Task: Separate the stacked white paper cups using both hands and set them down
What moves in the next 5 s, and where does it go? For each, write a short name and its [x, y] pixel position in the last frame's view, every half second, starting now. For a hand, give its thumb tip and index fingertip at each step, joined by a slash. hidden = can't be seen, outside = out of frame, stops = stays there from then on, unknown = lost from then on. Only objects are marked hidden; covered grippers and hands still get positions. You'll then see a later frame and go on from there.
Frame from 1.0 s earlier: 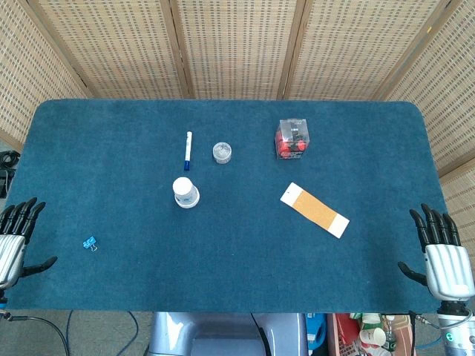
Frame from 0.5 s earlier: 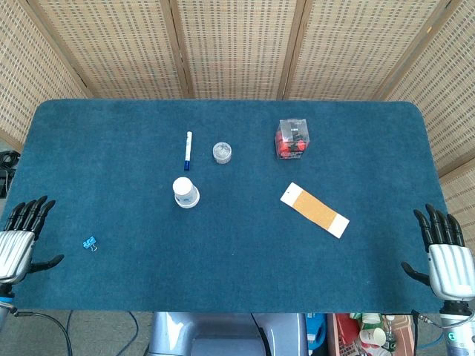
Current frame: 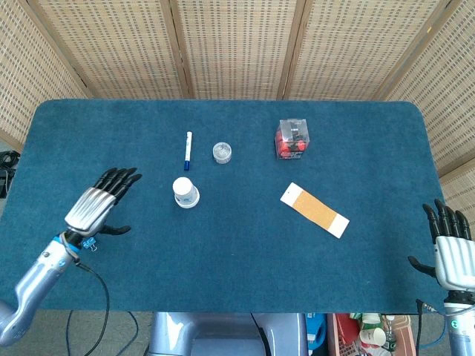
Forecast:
stack of white paper cups: [186, 193] [186, 193] [186, 193] [187, 193] [194, 192] [221, 202] [246, 206] [252, 202] [252, 205] stops
white paper cup with flower print: [186, 194] [186, 194] [186, 194] [189, 195] [198, 193] [227, 205] [252, 209] [258, 205] [258, 208] stops
left robot hand: [131, 228]/[142, 175] [169, 209]/[184, 166] [180, 201]/[190, 173] [182, 200]/[188, 176] [184, 198]/[181, 175] [208, 206]/[207, 184] [232, 209]/[230, 187] [239, 205]/[237, 185] [240, 209]/[239, 188] stops
right robot hand: [408, 257]/[423, 205] [417, 257]/[434, 205] [419, 257]/[436, 205] [418, 257]/[436, 205] [402, 253]/[413, 201] [366, 240]/[362, 198] [319, 232]/[308, 204] [278, 226]/[263, 208] [269, 219]/[255, 200] stops

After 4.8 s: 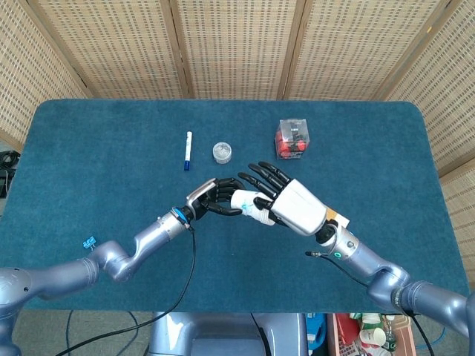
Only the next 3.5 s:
stack of white paper cups: [253, 206] [253, 207] [216, 191] [176, 177] [137, 175] [137, 180] stops
white paper cup with flower print: [259, 208] [260, 210] [286, 212] [310, 214] [321, 220] [327, 227] [327, 240] [325, 247]
left robot hand: [242, 211]/[240, 190] [242, 212]/[240, 191] [205, 197]/[203, 175] [166, 182]/[163, 161] [129, 182]/[133, 159] [125, 191]/[129, 148] [96, 207]/[88, 154] [76, 222]/[60, 168]
right robot hand: [269, 215]/[255, 202] [271, 217]/[257, 203] [301, 219]/[286, 204] [328, 221]/[311, 204] [322, 222]/[312, 210] [317, 211]/[293, 181] [345, 224]/[335, 178] [373, 242]/[379, 190]

